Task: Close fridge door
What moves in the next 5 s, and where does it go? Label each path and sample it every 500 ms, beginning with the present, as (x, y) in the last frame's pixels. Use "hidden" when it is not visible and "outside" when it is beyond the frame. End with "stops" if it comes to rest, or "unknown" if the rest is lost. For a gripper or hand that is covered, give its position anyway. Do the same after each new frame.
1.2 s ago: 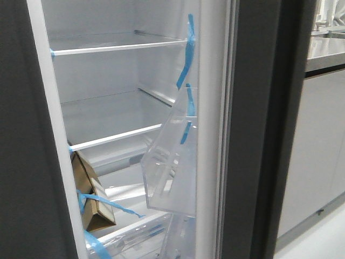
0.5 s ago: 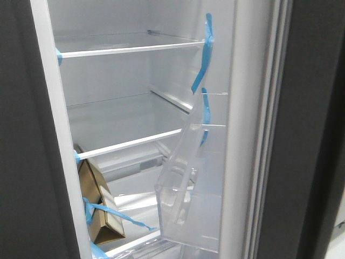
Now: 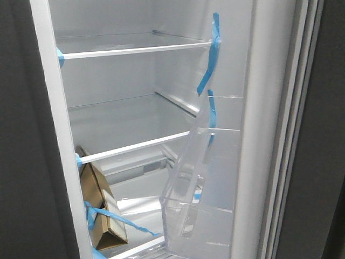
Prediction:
dark gray fridge door: (279, 138) (279, 138) (279, 138) (279, 138) (278, 138) (265, 136) (209, 127) (170, 125) (154, 124) (148, 124) (148, 124)

